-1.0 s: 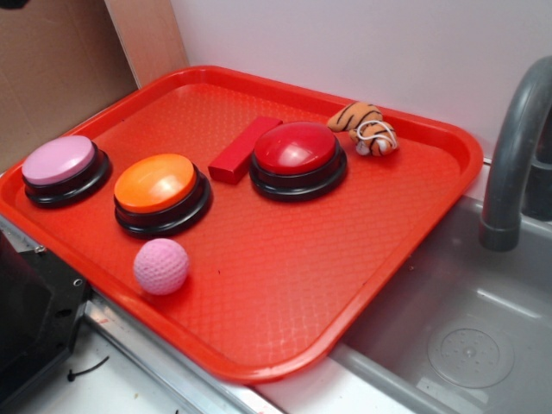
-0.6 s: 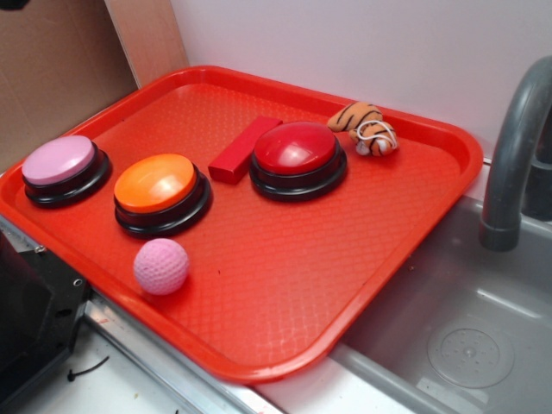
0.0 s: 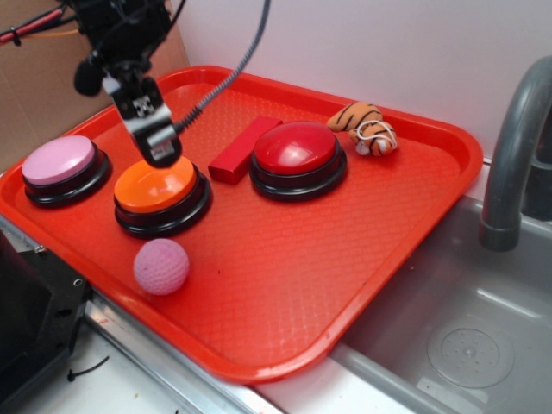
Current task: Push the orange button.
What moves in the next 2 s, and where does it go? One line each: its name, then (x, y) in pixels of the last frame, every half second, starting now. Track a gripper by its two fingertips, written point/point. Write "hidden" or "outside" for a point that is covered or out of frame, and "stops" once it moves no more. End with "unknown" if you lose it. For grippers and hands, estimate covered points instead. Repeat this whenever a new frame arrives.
robot's right gripper: (152, 121)/(174, 151) (162, 150)/(185, 184) (177, 162)/(199, 196) (169, 162)/(188, 193) (156, 153)/(174, 183)

